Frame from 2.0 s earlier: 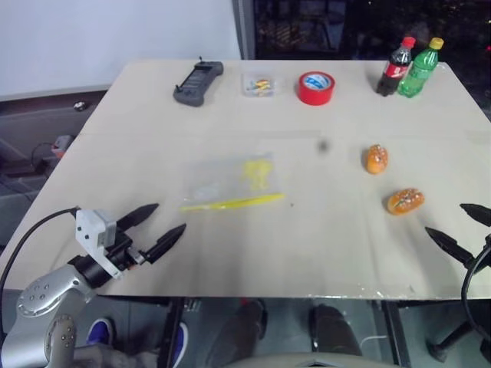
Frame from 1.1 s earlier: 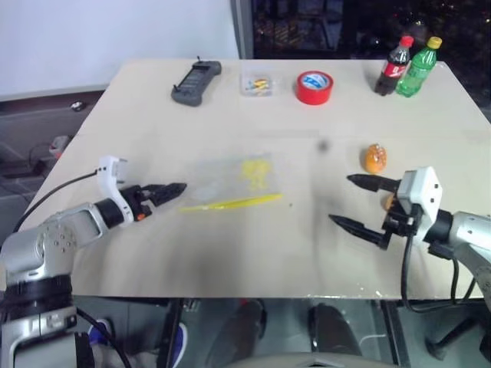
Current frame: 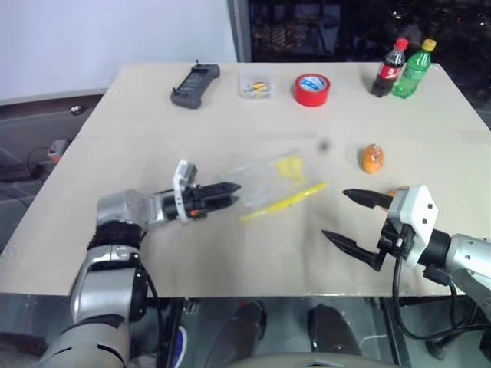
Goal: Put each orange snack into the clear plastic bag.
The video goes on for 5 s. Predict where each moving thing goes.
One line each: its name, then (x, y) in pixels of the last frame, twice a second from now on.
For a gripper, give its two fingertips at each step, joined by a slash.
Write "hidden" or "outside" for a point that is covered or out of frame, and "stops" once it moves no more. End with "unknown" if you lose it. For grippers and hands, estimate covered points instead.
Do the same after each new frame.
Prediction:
clear plastic bag with yellow zipper: (271, 184) (296, 185) (303, 185) (300, 176) (285, 143) (276, 137) (267, 132) (291, 161) (288, 161) (278, 153) (269, 145)
orange bread roll: (372, 158) (373, 159) (377, 161) (377, 163) (379, 162) (375, 161) (371, 159) (361, 156) stops
orange bread roll: (400, 199) (402, 200) (407, 202) (406, 203) (407, 203) (404, 202) (400, 200) (391, 197) stops
left gripper: (239, 198)/(241, 186) (265, 203)/(275, 185) (279, 196)/(288, 182) (283, 177)/(287, 173) (271, 143)/(273, 139) (265, 134)/(267, 130) (259, 125)/(262, 122) (244, 139)/(255, 151) (260, 147)/(268, 167) (265, 148)/(269, 168) (269, 148)/(270, 169)
right gripper: (321, 231)/(343, 192) (318, 230)/(340, 192) (315, 228)/(337, 192) (320, 219)/(344, 182) (312, 182)/(332, 152) (311, 160)/(322, 143) (309, 139)/(311, 134) (314, 142)/(317, 139) (309, 135)/(312, 133) (302, 129)/(305, 126) (295, 122)/(298, 120)

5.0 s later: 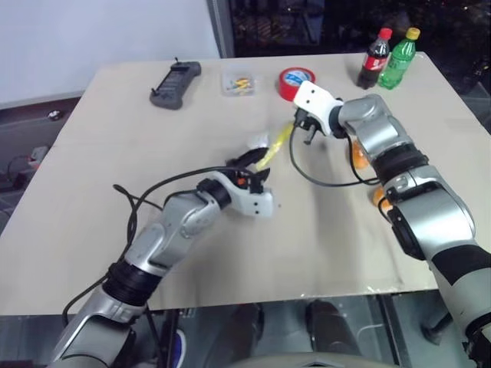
clear plastic bag with yellow zipper: (269, 145) (270, 146) (270, 147) (271, 148) (271, 149) (271, 149) (268, 146) (266, 140) (269, 145) (265, 164) (264, 174)
left gripper: (269, 148)/(270, 169) (271, 151)/(271, 163) (271, 149)/(270, 162) (272, 148)/(271, 161) (282, 159)/(280, 174) (278, 158)/(276, 173) (273, 156)/(274, 160) (264, 135)/(266, 139) (251, 126)/(254, 130) (230, 135)/(231, 140) (226, 147)/(227, 151)
right gripper: (295, 122)/(298, 120) (296, 122)/(298, 119) (296, 122)/(298, 120) (296, 123)/(298, 120) (296, 123)/(298, 120) (297, 123)/(299, 121) (298, 124)/(300, 122) (307, 129)/(311, 124) (329, 139)/(337, 127) (323, 152)/(325, 148) (304, 160)/(306, 157)

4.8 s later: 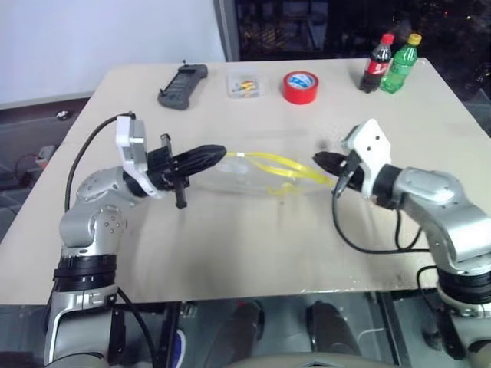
clear plastic bag with yellow zipper: (265, 175) (262, 173) (258, 173) (241, 170) (240, 170) (244, 167) (249, 164) (252, 163) (251, 162) (247, 166) (242, 171)
orange bread roll: hidden (361, 153) (361, 153) (361, 153) (359, 153) (359, 153) (359, 154) (358, 155) (327, 163) (294, 173) (278, 177)
left gripper: (225, 147)/(226, 151) (228, 146)/(229, 150) (232, 152)/(234, 157) (239, 175)/(240, 180) (243, 180)/(244, 185) (242, 174)/(243, 178) (239, 165)/(240, 169) (237, 159)/(239, 163) (236, 160)/(238, 164) (236, 168)/(238, 172) (236, 178)/(238, 182)
right gripper: (313, 159)/(315, 155) (289, 163)/(291, 159) (274, 166)/(275, 163) (259, 160)/(260, 157) (261, 174)/(265, 168) (277, 183)/(285, 162) (313, 175)/(329, 152) (349, 161)/(370, 154) (317, 170)/(334, 160) (285, 183)/(300, 168) (269, 185)/(285, 171)

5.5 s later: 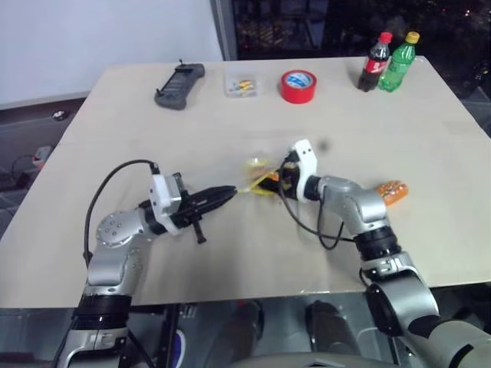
clear plastic bag with yellow zipper: (237, 177) (242, 174) (243, 171) (244, 170) (243, 170) (242, 171) (239, 174) (234, 179) (229, 184) (231, 182) (228, 179)
orange bread roll: (265, 177) (265, 177) (266, 176) (266, 176) (266, 176) (265, 176) (262, 178) (253, 179) (236, 184) (232, 183) (229, 180)
orange bread roll: (390, 192) (392, 193) (394, 194) (389, 190) (382, 181) (359, 179) (306, 183) (262, 186) (259, 183) (258, 181) (255, 180)
left gripper: (236, 187)/(237, 191) (233, 176)/(235, 180) (234, 168)/(236, 172) (235, 165)/(236, 169) (234, 166)/(236, 170) (234, 169)/(235, 173) (233, 173)/(234, 177) (231, 180)/(233, 184) (222, 185)/(224, 189) (215, 175)/(216, 179) (212, 167)/(214, 171)
right gripper: (257, 183)/(272, 170) (311, 181)/(331, 177) (369, 189)/(390, 191) (380, 193)/(403, 193) (373, 187)/(394, 184) (353, 183)/(370, 179) (303, 184)/(315, 178) (257, 184)/(264, 175) (250, 182)/(260, 167) (267, 186)/(278, 165) (272, 184)/(276, 175)

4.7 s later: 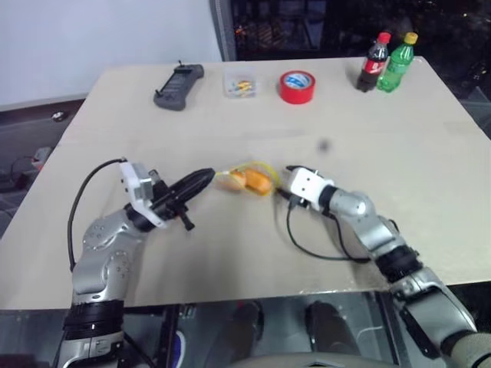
clear plastic bag with yellow zipper: (231, 179) (230, 175) (249, 159) (277, 149) (284, 157) (286, 157) (287, 157) (290, 159) (292, 159) stops
orange bread roll: (231, 180) (232, 176) (256, 163) (280, 157) (285, 164) (285, 165) (283, 168) (287, 169) (289, 169) stops
orange bread roll: (257, 181) (257, 175) (273, 153) (298, 148) (301, 153) (300, 154) (300, 154) (302, 156) stops
left gripper: (213, 169)/(215, 173) (212, 162)/(215, 166) (220, 142)/(222, 146) (239, 133)/(244, 140) (230, 156)/(249, 180) (242, 175)/(253, 189) (245, 173)/(247, 176) (243, 172)/(254, 185) (253, 179)/(259, 186) (255, 173)/(269, 192) (257, 180)/(264, 189)
right gripper: (276, 189)/(286, 167) (274, 174)/(277, 170) (299, 136)/(301, 133) (327, 119)/(329, 115) (331, 133)/(332, 129) (328, 133)/(330, 130) (328, 137)/(331, 133) stops

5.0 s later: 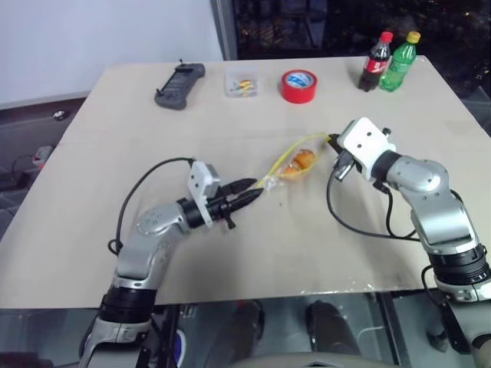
clear plastic bag with yellow zipper: (292, 163) (291, 164) (292, 161) (291, 157) (283, 144) (261, 152) (256, 159) stops
orange bread roll: (291, 171) (292, 172) (292, 169) (292, 165) (281, 155) (249, 157) (246, 160) stops
orange bread roll: (305, 159) (305, 159) (306, 159) (306, 157) (301, 148) (268, 148) (263, 152) (264, 155) stops
left gripper: (257, 180)/(264, 189) (258, 184)/(260, 187) (254, 177)/(259, 184) (252, 169)/(255, 174) (244, 136)/(246, 139) (235, 161)/(237, 164) (233, 172)/(235, 176) stops
right gripper: (327, 139)/(329, 135) (327, 139)/(329, 136) (328, 137)/(330, 133) (331, 133)/(332, 129) (334, 120)/(338, 115) (326, 158)/(336, 146) (268, 182)/(276, 157) (247, 178)/(249, 165) (241, 175)/(242, 169) stops

